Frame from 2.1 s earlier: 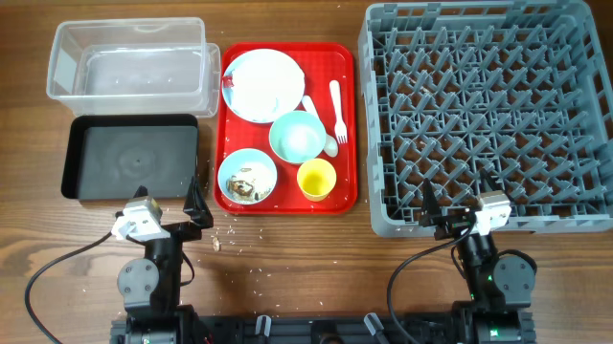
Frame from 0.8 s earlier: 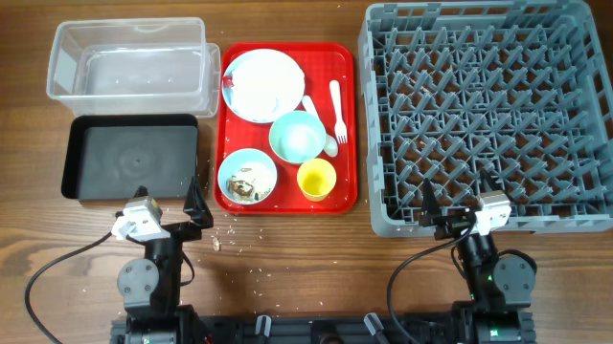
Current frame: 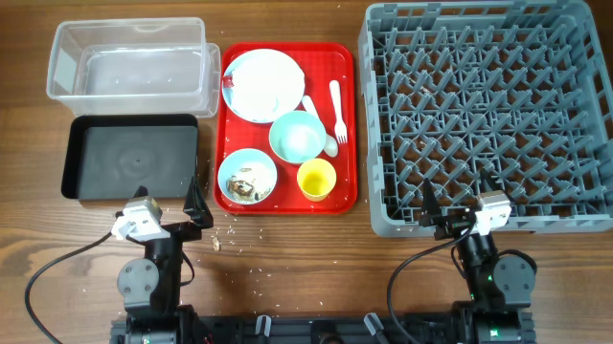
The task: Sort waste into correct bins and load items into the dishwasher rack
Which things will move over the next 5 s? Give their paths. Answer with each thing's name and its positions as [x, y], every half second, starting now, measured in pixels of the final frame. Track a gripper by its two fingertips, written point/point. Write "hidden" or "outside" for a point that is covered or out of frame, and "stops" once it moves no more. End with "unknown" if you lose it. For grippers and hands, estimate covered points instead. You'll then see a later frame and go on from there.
white crumpled napkin: [266, 83] [266, 83] [266, 83] [266, 83] [269, 85] [234, 54] [182, 44] [160, 77] stops
small red wrapper: [229, 82] [229, 82] [229, 82] hidden hidden hidden hidden [192, 87] [192, 87] hidden hidden
yellow cup: [316, 180] [316, 180] [316, 180] [316, 180] [316, 180] [316, 180] [316, 180] [316, 180] [320, 180] [326, 136] [329, 77]
left gripper: [142, 186]/[194, 178] [140, 176]/[194, 172] [194, 86]/[196, 122] [247, 84]/[238, 111] [272, 87]/[260, 105] [228, 55]/[221, 71] [181, 24]/[180, 46] [230, 70]/[230, 99] [321, 148]/[312, 166] [314, 125]/[307, 138] [309, 71]/[308, 89]
right gripper: [426, 181]/[483, 170] [436, 172]/[497, 160] [430, 113]/[479, 103] [416, 128]/[430, 102] [408, 137]/[400, 101] [408, 137]/[400, 101] [408, 137]/[400, 101] [408, 136]/[400, 101] [408, 135]/[399, 99] [383, 122]/[383, 84] [348, 103]/[360, 63]

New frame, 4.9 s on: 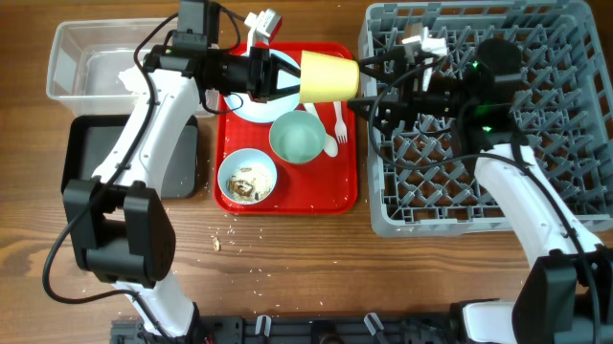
yellow cup: [329, 77] [336, 80] [388, 126] [408, 161] [406, 188] [405, 204] stops
light blue bowl: [247, 177] [247, 177] [247, 177] [247, 177] [247, 177] [247, 177] [247, 177] [247, 177] [249, 178] [226, 166] [171, 136]
rice and food scraps: [249, 183] [249, 183] [249, 183] [249, 183] [249, 183] [249, 183] [249, 183] [249, 184] [251, 186] [228, 172] [169, 145]
left gripper: [308, 71]/[307, 88] [308, 72]/[306, 91] [255, 63]/[254, 82] [234, 60]/[233, 80] [234, 62]/[233, 83] [242, 77]/[240, 99] [270, 130]/[263, 152] [288, 176]/[259, 179] [284, 186]/[266, 185] [254, 159]/[238, 164] [183, 118]/[170, 129]
right gripper: [351, 105]/[360, 63] [342, 98]/[361, 65] [390, 139]/[399, 111] [402, 147]/[407, 121] [390, 133]/[393, 107] [375, 118]/[377, 93] [361, 109]/[361, 84] stops

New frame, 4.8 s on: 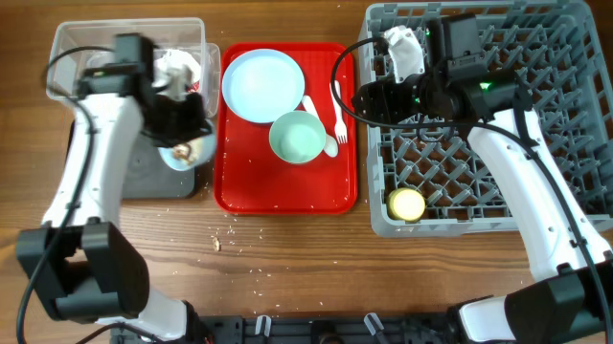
light blue bowl: [187, 143] [147, 124] [151, 109] [182, 116] [210, 125] [228, 143] [247, 161] [252, 165] stops
rice and food scraps: [189, 148] [139, 140] [152, 155] stops
mint green bowl: [297, 137] [297, 137] [297, 137] [297, 137] [297, 136] [300, 135] [302, 134] [304, 132] [379, 40] [428, 24] [427, 28]
left gripper: [206, 125]/[192, 137] [148, 106]/[137, 118] [140, 94]/[132, 109] [179, 102]/[168, 115] [213, 108]/[200, 120] [224, 103]/[216, 120] [235, 98]/[232, 120] [197, 87]/[183, 101] [186, 84]/[169, 96] stops
right gripper: [359, 113]/[359, 89] [359, 113]/[359, 89] [359, 113]/[359, 89] [359, 113]/[359, 89] [357, 113]/[357, 90] [343, 114]/[346, 98] [330, 114]/[335, 105] [324, 127]/[334, 127] [390, 43]/[400, 40] [430, 23]/[440, 12] [426, 25]/[436, 13]

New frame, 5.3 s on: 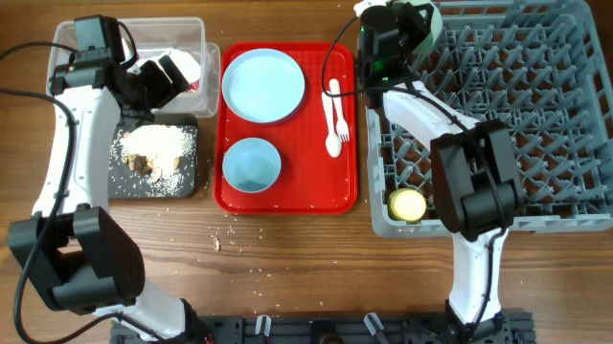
light blue bowl: [252, 165] [252, 165] [252, 165] [265, 165] [307, 151] [364, 125] [421, 99] [405, 110] [398, 115] stops
mint green bowl: [421, 29] [402, 50] [391, 65] stops
light blue plate: [263, 86] [263, 86] [263, 86] [263, 86] [263, 86] [263, 86] [263, 86] [263, 86] [263, 86] [264, 89] [266, 104]
right gripper: [420, 27]/[429, 14] [391, 42]/[391, 24] [315, 108]/[317, 101] [278, 156]/[290, 163] [316, 143]/[327, 147] [367, 121]/[378, 117] [419, 99]/[429, 86] [400, 99]/[409, 82] [337, 76]/[332, 56] [290, 102]/[299, 110] [292, 103]/[301, 110]

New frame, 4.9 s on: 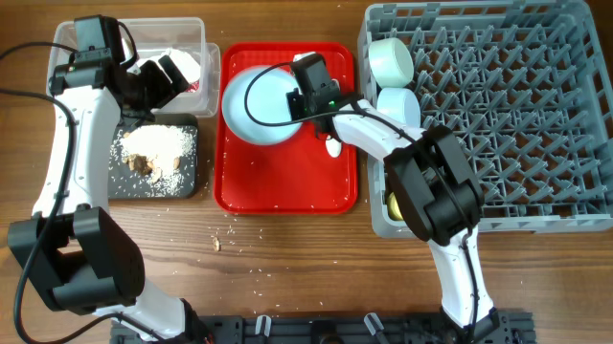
light blue plate: [264, 105] [271, 98] hidden [448, 61] stops
right gripper: [291, 104]/[301, 112] [323, 87]/[333, 91] [436, 50]/[449, 45] [438, 59]/[450, 54] [434, 65]/[447, 61] [395, 96]/[410, 91] [356, 126]/[373, 121] [324, 155]/[342, 148] [336, 144]/[353, 140] [349, 133]/[364, 131] [362, 122]/[375, 122]

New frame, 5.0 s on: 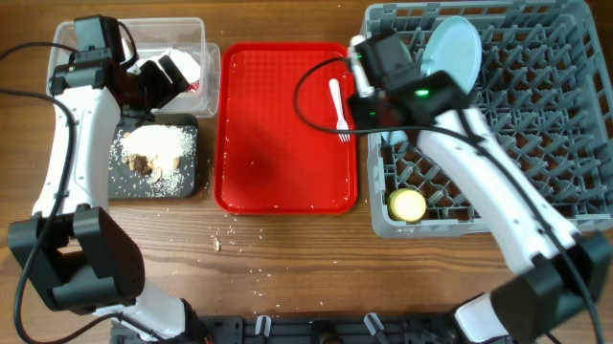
white plastic spoon: hidden [453, 151] [439, 152] [439, 152] hidden hidden [439, 152] stops
white plastic fork: [339, 111] [339, 111] [339, 111] [339, 111] [339, 112] [340, 116] [398, 117] [431, 148] [444, 160] stops
right gripper: [362, 122]/[375, 122] [443, 162]/[454, 164] [428, 162]/[440, 164] [357, 129]/[360, 101] [331, 117]/[347, 114] [335, 122]/[346, 118] [391, 112]/[402, 112] [422, 143]/[438, 145] [433, 134]/[447, 126] [430, 98]/[438, 72] [428, 76]/[433, 40]

